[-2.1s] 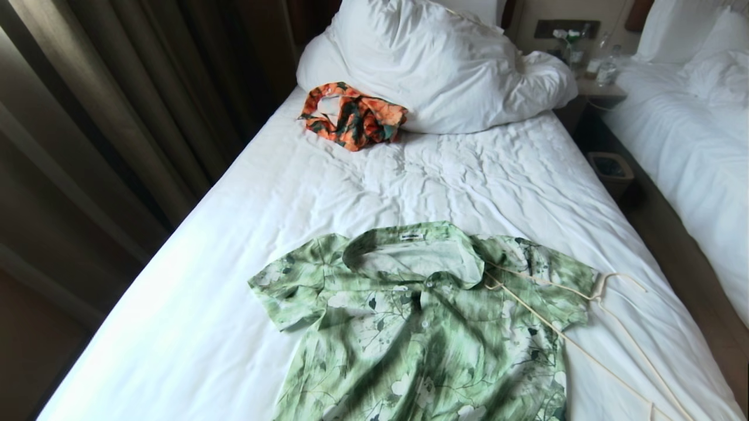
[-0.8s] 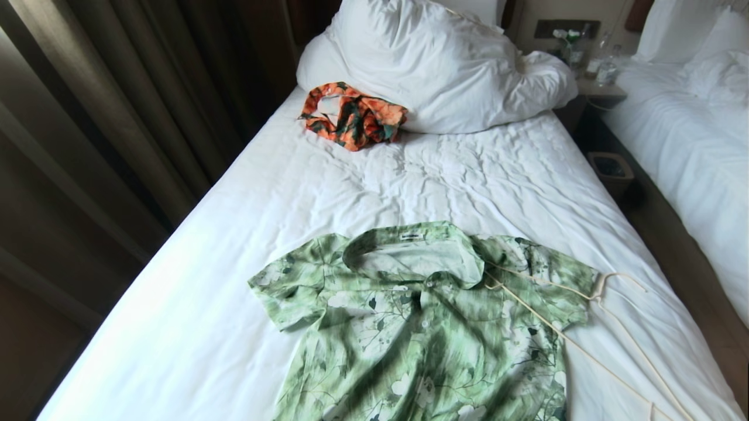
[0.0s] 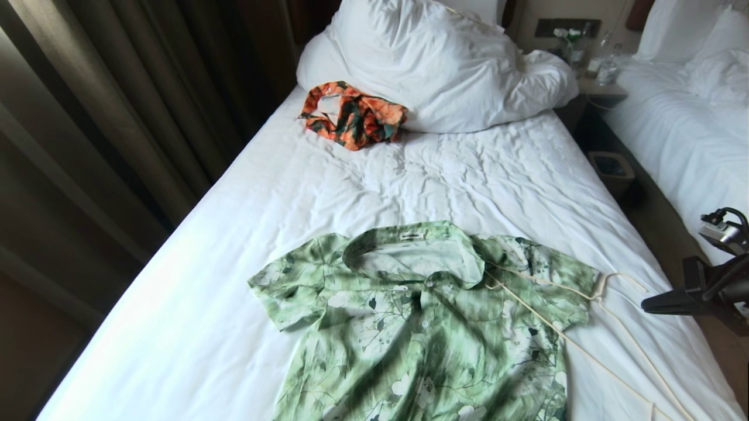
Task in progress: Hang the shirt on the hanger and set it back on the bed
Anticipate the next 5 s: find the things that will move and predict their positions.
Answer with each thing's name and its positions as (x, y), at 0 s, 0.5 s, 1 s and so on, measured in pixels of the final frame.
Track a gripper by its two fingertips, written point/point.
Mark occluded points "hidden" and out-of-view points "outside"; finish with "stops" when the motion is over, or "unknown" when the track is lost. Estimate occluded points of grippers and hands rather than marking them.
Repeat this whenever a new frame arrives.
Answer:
cream wire hanger: (592, 334) (592, 334) (592, 334) (591, 335) (589, 335) (586, 335) (584, 337) (583, 338) (581, 336) (579, 331) (595, 312)
robot's right gripper: (631, 309)/(632, 309) (657, 341)/(658, 341) (651, 338)/(659, 354) (630, 322)/(636, 345) (607, 323)/(613, 342) (588, 328)/(593, 344) (580, 339)/(587, 350) (571, 342)/(581, 346) (571, 342)/(577, 344) (576, 341)/(576, 341) (593, 324)/(593, 324)

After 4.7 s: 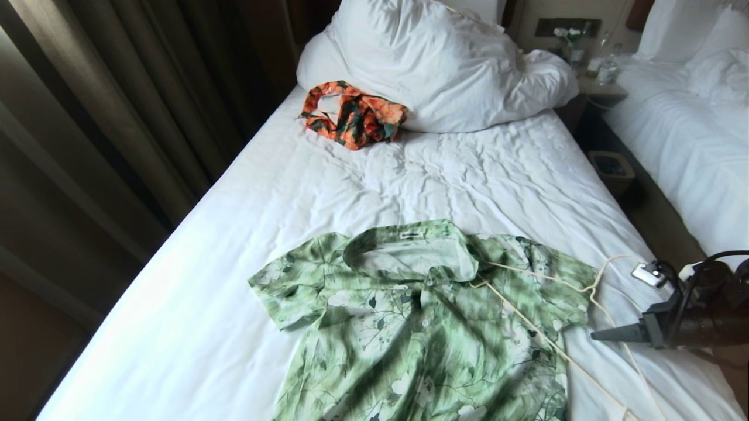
cream wire hanger: (580, 327) (608, 299) (591, 254) (572, 223) (559, 226) (568, 193) (577, 160) (569, 147) (542, 158) (538, 163) (539, 168)
robot's left gripper: outside outside outside outside outside outside outside (61, 406)/(63, 406) (244, 311)/(245, 311) (335, 285)/(336, 285) (340, 277)/(355, 275)
robot's right gripper: (582, 337)/(582, 337) (610, 302)/(610, 302) (613, 267)/(614, 266) (582, 243)/(582, 241) (577, 241)/(576, 240) (588, 196)/(588, 195) (591, 171)/(591, 170) (563, 167)/(563, 166) (540, 174)/(540, 174) (535, 174)/(536, 174) (537, 181)/(538, 180)

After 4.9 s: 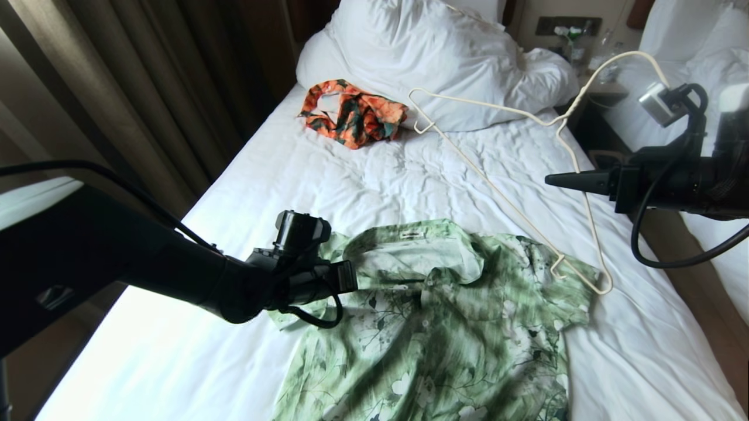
cream wire hanger: (538, 167) (540, 171) (536, 170) (526, 173) (512, 177) (492, 207) (499, 245) (485, 254) (463, 246) (457, 250) (449, 249)
robot's left gripper: (344, 279)/(350, 278) (336, 266)/(367, 261) (340, 260)/(378, 254) (348, 257)/(368, 254) (358, 251)/(360, 251) (343, 237)/(345, 236) (327, 227)/(329, 227) (338, 220)/(340, 219) (371, 215)/(373, 215) (392, 194)/(394, 194) (434, 202)/(437, 202)
robot's right gripper: (537, 180)/(537, 179) (537, 182)/(537, 182) (534, 177)/(534, 176) (519, 184)/(519, 183) (508, 185)/(508, 184) (500, 227)/(501, 226) (512, 262)/(512, 260) (501, 273)/(502, 271) (479, 258)/(479, 256) (473, 268)/(474, 266) (468, 241)/(469, 239)

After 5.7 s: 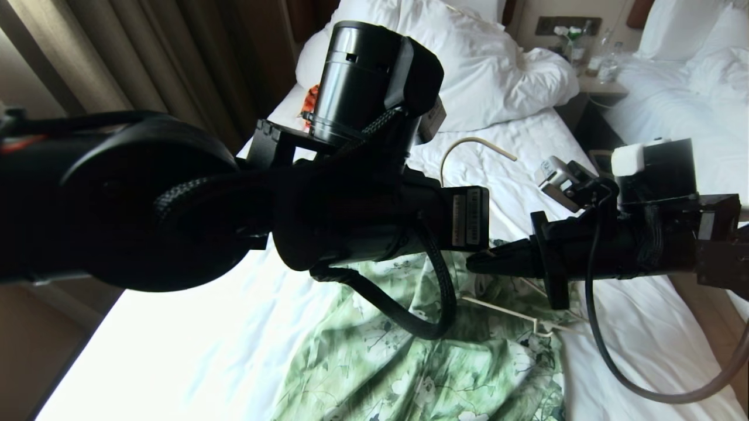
cream wire hanger: (438, 248) (427, 242) (421, 236) (419, 232) (411, 225) (406, 226) (403, 233) (398, 239) (398, 251) stops
green floral shirt: (424, 313) (423, 313) (422, 313) (421, 313) (419, 312) (415, 312) (411, 313) (409, 316) stops
robot's left gripper: (465, 219)/(468, 219) (463, 222)/(467, 222) (430, 232)/(482, 243) (380, 244)/(451, 265) (315, 236)/(382, 250) (228, 255)/(291, 258) (184, 254)/(211, 253) (190, 239)/(195, 240) (222, 215)/(256, 243) (283, 213)/(322, 258) (315, 201)/(357, 246)
robot's right gripper: (454, 266)/(454, 263) (439, 255)/(439, 253) (437, 250)/(437, 248) (427, 233)/(427, 231) (419, 226)/(420, 224) (408, 228)/(409, 226) (405, 234)/(406, 232) (401, 243)/(402, 240) (400, 254)/(401, 252) stops

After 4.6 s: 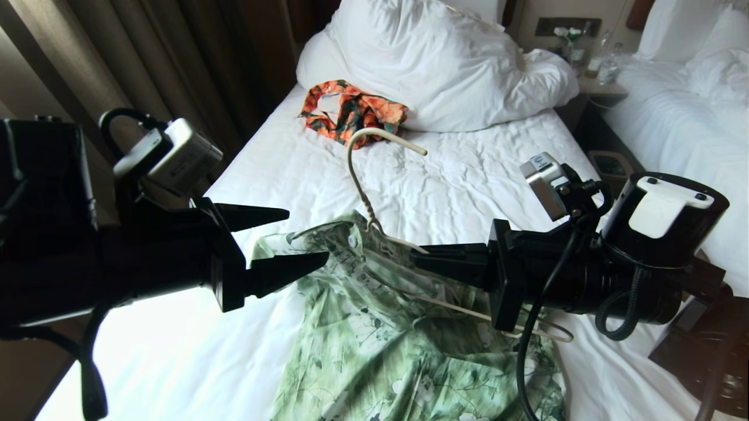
cream wire hanger: (396, 254) (394, 254) (394, 254) (395, 253) (391, 249) (388, 244) (361, 216) (300, 156) (281, 163) (273, 163) (271, 159)
green floral shirt: (411, 322) (410, 322) (408, 322) (407, 320) (401, 321) (397, 320) (384, 318) (359, 314) (346, 316) (339, 317) (336, 315)
robot's left gripper: (290, 216)/(328, 263) (322, 196)/(364, 241) (346, 198)/(391, 246) (352, 210)/(381, 241) (359, 214)/(372, 227) (356, 209)/(369, 222) (344, 198)/(355, 207) (297, 168)/(301, 170) (285, 173)/(289, 175) (279, 179)/(283, 181) (275, 175)/(279, 176)
robot's right gripper: (397, 256)/(398, 254) (395, 256)/(396, 254) (396, 255)/(396, 253) (397, 252)/(398, 250) (398, 250)/(399, 247) (397, 248)/(403, 230) (416, 257)/(430, 214) (447, 199)/(481, 186) (496, 228)/(549, 224) (533, 245)/(564, 244) (539, 272)/(540, 271)

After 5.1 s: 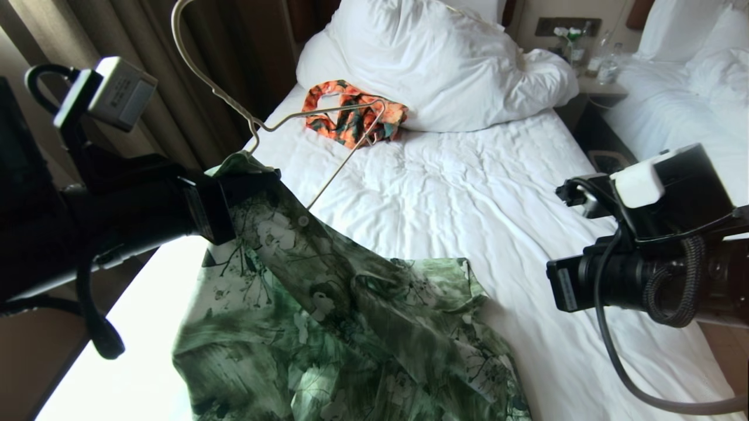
cream wire hanger: (270, 158) (270, 158) (281, 170) (285, 151) (289, 150) (287, 149) (280, 142) (273, 133) (253, 130) (231, 127) (233, 124)
green floral shirt: (336, 315) (335, 315) (330, 320) (324, 311) (322, 311) (320, 311) (315, 306) (310, 301) (300, 296) (289, 289) (289, 284)
robot's left gripper: (275, 175)/(279, 176) (276, 176)/(280, 177) (287, 189)/(291, 191) (297, 169)/(301, 171) (299, 170)/(303, 173) (297, 171)/(301, 173) (293, 165)/(297, 167) (286, 152)/(290, 153) (270, 144)/(274, 145) (242, 143)/(245, 143) (249, 131)/(252, 131)
robot's right gripper: (537, 274)/(538, 274) (503, 282)/(503, 281) (450, 274)/(451, 274) (409, 273)/(410, 273) (388, 274)/(404, 266) (366, 278)/(395, 254) (353, 293)/(383, 261) (354, 294)/(375, 271) (371, 273)/(371, 272) (409, 233)/(409, 233) (427, 192)/(427, 192)

